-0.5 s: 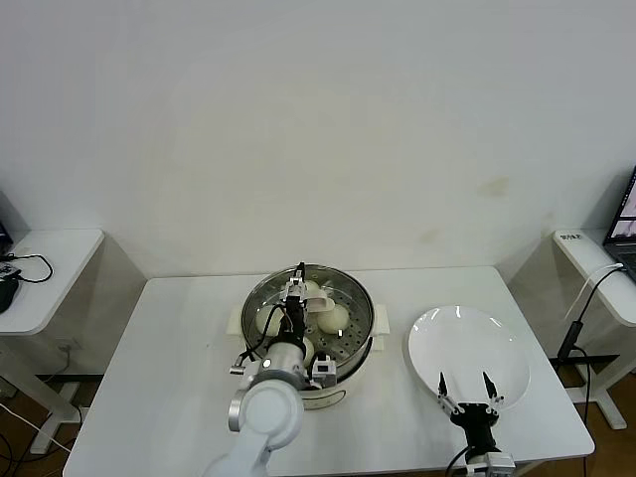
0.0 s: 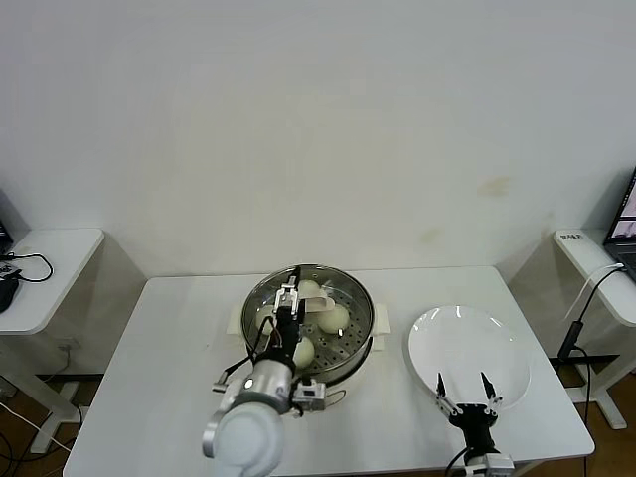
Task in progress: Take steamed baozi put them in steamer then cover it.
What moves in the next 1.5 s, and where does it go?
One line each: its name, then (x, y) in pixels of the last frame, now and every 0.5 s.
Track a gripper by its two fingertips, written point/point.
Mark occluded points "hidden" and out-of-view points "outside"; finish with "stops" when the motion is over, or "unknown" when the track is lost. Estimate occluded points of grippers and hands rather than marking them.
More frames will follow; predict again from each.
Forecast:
robot's left gripper: (298, 268)/(305, 300) (262, 291)/(288, 323) (171, 341)/(222, 353) (128, 386)/(179, 384)
robot's right gripper: (481, 374)/(441, 374) (488, 376)/(447, 376) (489, 381)/(447, 385) (476, 395)/(435, 404)

